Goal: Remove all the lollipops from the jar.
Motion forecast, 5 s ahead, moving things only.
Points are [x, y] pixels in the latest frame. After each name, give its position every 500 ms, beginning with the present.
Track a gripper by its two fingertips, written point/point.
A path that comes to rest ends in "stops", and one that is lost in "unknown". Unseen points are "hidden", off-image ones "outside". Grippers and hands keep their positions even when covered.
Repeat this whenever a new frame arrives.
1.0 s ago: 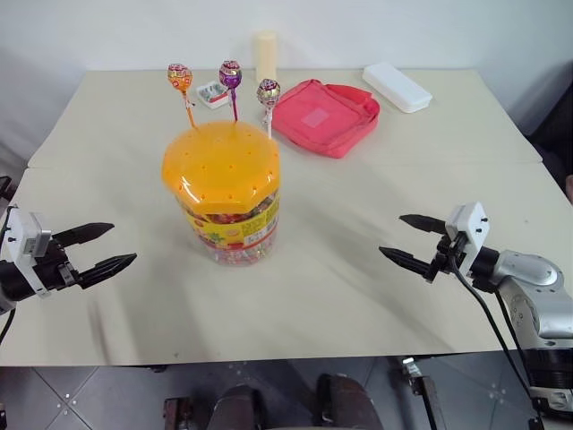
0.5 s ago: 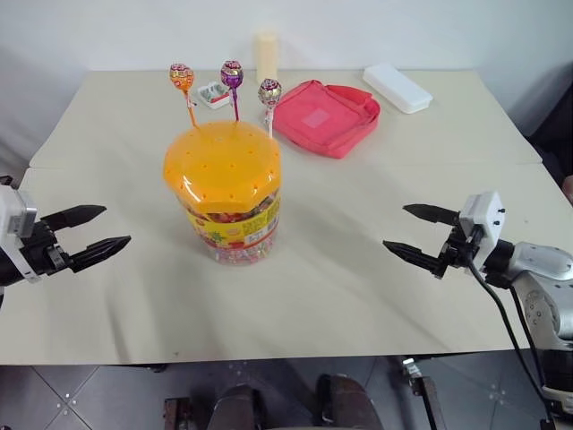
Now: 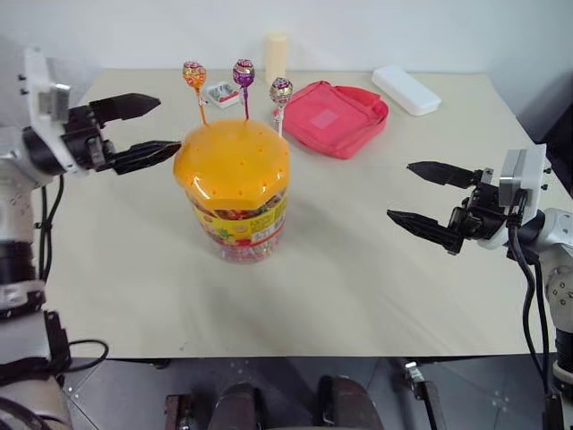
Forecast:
orange lollipop: [198, 89] [185, 64] [172, 40] [150, 32] [123, 103] [96, 174] [81, 217] [81, 220] [67, 228] [61, 234] [61, 234]
white-stick lollipop: [281, 102] [281, 101] [282, 101] [281, 100] [282, 100] [283, 101] [284, 101] [280, 102] [264, 103] [258, 97] [260, 60]
purple lollipop: [244, 85] [243, 84] [242, 83] [246, 81] [246, 81] [246, 81] [246, 81] [241, 81] [224, 82] [219, 83] [216, 83]
left gripper: [161, 102]/[182, 144] [173, 73]/[186, 101] [184, 44]/[191, 58] [170, 28]/[172, 34] [141, 102]/[144, 107] [113, 177]/[116, 181] [101, 187]/[110, 195] [121, 132]/[147, 161] [114, 159]/[125, 205] [68, 174]/[86, 221] [69, 169]/[87, 217]
right gripper: [406, 167]/[386, 211] [411, 165]/[388, 209] [415, 163]/[391, 207] [416, 158]/[391, 204] [407, 156]/[386, 203] [397, 154]/[382, 203] [390, 147]/[377, 198] [369, 122]/[353, 173] [293, 108]/[277, 148] [264, 94]/[253, 128] [255, 65]/[249, 81]

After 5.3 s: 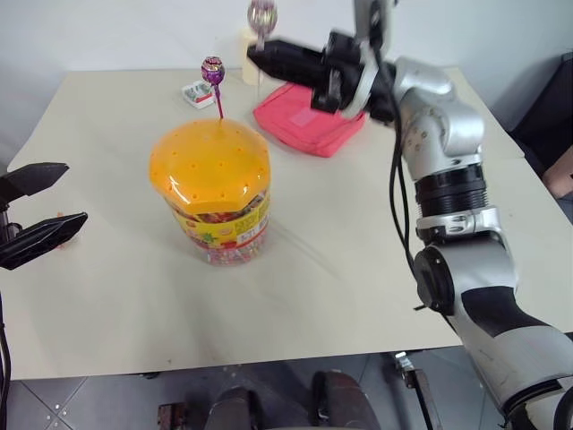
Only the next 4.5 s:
orange lollipop: [62, 234] [64, 231] [68, 227] [69, 226] [62, 230] [48, 239] [46, 241] [53, 238] [61, 233] [68, 229]
white-stick lollipop: [261, 38] [371, 145] [411, 215] [413, 226] [409, 227] hidden hidden [406, 225] [408, 225] [413, 225]
purple lollipop: [215, 82] [222, 82] [228, 82] [230, 81] [222, 82] [207, 84] [201, 46] [313, 55] [418, 130] [468, 217]
left gripper: [69, 167]/[88, 215] [66, 166]/[77, 217] [78, 164]/[85, 214] [79, 157]/[85, 207] [68, 152]/[77, 203] [46, 160]/[62, 213] [38, 167]/[57, 222] [55, 166]/[72, 220] [72, 169]/[87, 216] [80, 172]/[97, 209]
right gripper: [250, 47]/[246, 53] [367, 149]/[363, 154] [408, 222]/[404, 225] [376, 158]/[366, 183] [302, 97]/[288, 135] [205, 89]/[194, 117] [171, 42]/[165, 55] [288, 55]/[284, 61] [408, 131]/[395, 138] [471, 207]/[443, 217]

